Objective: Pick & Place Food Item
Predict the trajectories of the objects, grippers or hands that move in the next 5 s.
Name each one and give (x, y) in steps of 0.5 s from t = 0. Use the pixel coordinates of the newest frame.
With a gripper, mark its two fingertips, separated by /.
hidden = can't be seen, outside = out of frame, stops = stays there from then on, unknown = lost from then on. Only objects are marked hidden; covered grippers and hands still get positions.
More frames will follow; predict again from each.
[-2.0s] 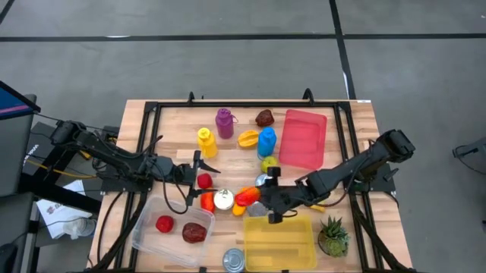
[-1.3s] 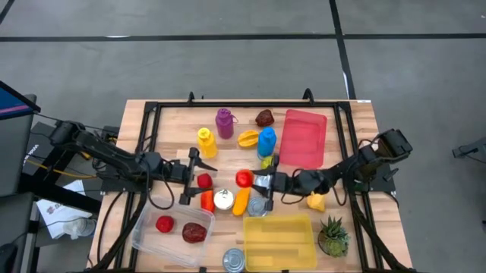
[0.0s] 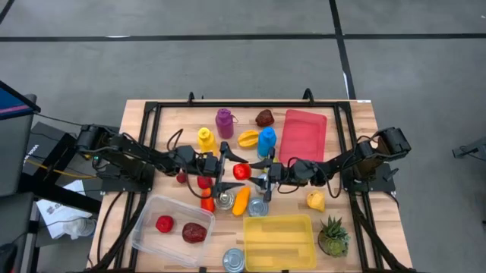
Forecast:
red-orange mango: (241, 171) (241, 172) (226, 172) (207, 185) (192, 200) (186, 215) (187, 220) stops
robot's left gripper: (249, 164)/(245, 185) (248, 167)/(246, 181) (232, 168)/(230, 181) (211, 178)/(208, 191) (199, 196)/(193, 209) (194, 214)/(188, 226) (191, 219)/(184, 232) (202, 211)/(193, 232) (218, 194)/(213, 215) (222, 185)/(217, 206) (222, 185)/(217, 206)
robot's right gripper: (243, 176)/(244, 167) (243, 176)/(244, 167) (242, 187)/(244, 169) (251, 193)/(250, 176) (256, 192)/(256, 176) (258, 194)/(258, 177) (259, 196)/(258, 179) (257, 192)/(258, 176) (263, 182)/(266, 167) (270, 173)/(274, 155) (266, 170)/(270, 152)

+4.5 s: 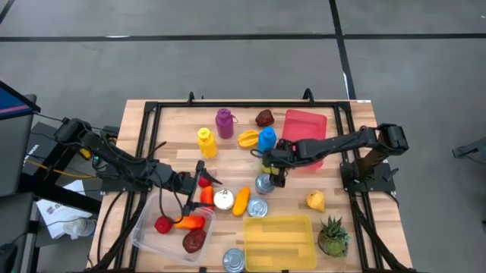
green apple: (269, 165) (269, 165) (268, 165) (266, 166) (261, 168) (255, 171) (247, 175) (245, 174) stops
robot's left gripper: (222, 185)/(217, 206) (222, 185)/(217, 206) (223, 185)/(217, 206) (223, 185)/(217, 205) (223, 184)/(217, 205) (226, 176)/(221, 198) (235, 166)/(230, 190) (241, 165)/(238, 188) (244, 162)/(242, 181) (244, 164)/(243, 180) (243, 166)/(241, 181)
robot's right gripper: (270, 173)/(274, 155) (266, 170)/(270, 152) (266, 170)/(271, 153) (264, 172)/(267, 159) (265, 174)/(267, 161) (251, 180)/(253, 165) (244, 184)/(246, 168) (243, 182)/(246, 166) (243, 182)/(246, 166) (244, 184)/(246, 167) (248, 189)/(251, 167)

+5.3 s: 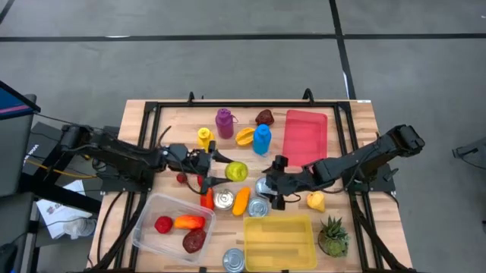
red-orange mango: (190, 222) (190, 222) (190, 223) (189, 224) (189, 225) (191, 224) (193, 224) (193, 224) (194, 224) (196, 224) (201, 226)
green apple: (236, 171) (210, 185) (200, 197) (190, 210) (180, 222) hidden hidden hidden hidden (175, 215) (180, 216)
robot's left gripper: (235, 165)/(233, 180) (210, 178)/(206, 194) (195, 195)/(189, 210) (182, 212)/(174, 227) (181, 213)/(175, 229) (189, 209)/(182, 231) (192, 224)/(189, 231) (203, 223)/(203, 223) (193, 229)/(193, 229) (211, 239)/(211, 239) (223, 208)/(223, 208)

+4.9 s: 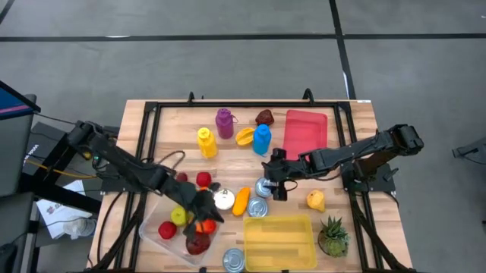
red pomegranate: (204, 180) (204, 180) (204, 180) (204, 180) (204, 180) (204, 180) (210, 175) (218, 170) (226, 158) (234, 148) (240, 144)
robot's left gripper: (224, 221)/(224, 221) (211, 167)/(211, 174) (206, 155)/(208, 172) (205, 167)/(205, 183) (202, 171)/(202, 187) (206, 174)/(205, 184) (207, 173)/(207, 180) (216, 165)/(215, 173) (225, 153)/(225, 161) (232, 143)/(233, 150) (238, 139)/(239, 145)
robot's right gripper: (263, 186)/(263, 168) (258, 186)/(257, 168) (258, 186)/(257, 167) (260, 186)/(259, 167) (260, 186)/(259, 167) (260, 186)/(259, 167) (260, 186)/(259, 167) (248, 188)/(246, 169) (243, 181)/(244, 158) (244, 171)/(248, 149) (243, 164)/(248, 142)

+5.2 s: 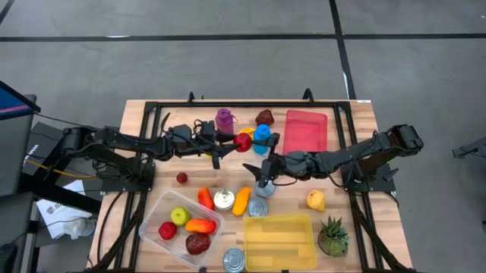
red pomegranate: (242, 143) (226, 164) (209, 186) (193, 206) (184, 216) (181, 229) (182, 234) stops
small dark red lychee: (181, 177) (181, 177) (181, 177) (181, 177) (181, 177) (181, 177) (181, 177) hidden (181, 177) (181, 177) (209, 170)
robot's left gripper: (239, 138)/(241, 145) (240, 140)/(241, 147) (218, 162)/(216, 171) (195, 201)/(190, 210) (182, 213)/(178, 221) (186, 210)/(178, 226) (193, 180)/(192, 189) (189, 163)/(189, 163) (173, 171)/(173, 171) (177, 176)/(177, 176) (207, 171)/(207, 171)
robot's right gripper: (242, 162)/(248, 140) (243, 156)/(249, 135) (247, 168)/(251, 147) (250, 168)/(254, 147) (252, 169)/(255, 148) (253, 169)/(257, 149) (254, 169)/(257, 149) (257, 170)/(260, 150) stops

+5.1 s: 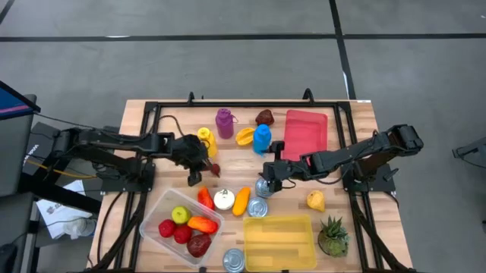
small dark red lychee: (215, 168) (219, 159) (219, 159) (220, 160) (221, 161) (221, 164) (219, 170) (218, 176) (218, 188) (212, 202) (203, 210)
robot's left gripper: (209, 170)/(209, 170) (217, 167)/(216, 174) (218, 165)/(215, 180) (215, 165)/(213, 180) (215, 164)/(213, 179) (215, 164)/(212, 179) (215, 163)/(213, 178) (209, 158)/(206, 174) (197, 151)/(195, 167) stops
robot's right gripper: (258, 172)/(259, 152) (237, 175)/(236, 155) (221, 175)/(220, 156) (220, 171)/(219, 152) (222, 172)/(221, 154) (220, 169)/(220, 156) (222, 172)/(222, 167) (221, 178)/(220, 173) (218, 191)/(217, 185) (217, 206)/(214, 200) (207, 213)/(204, 208)

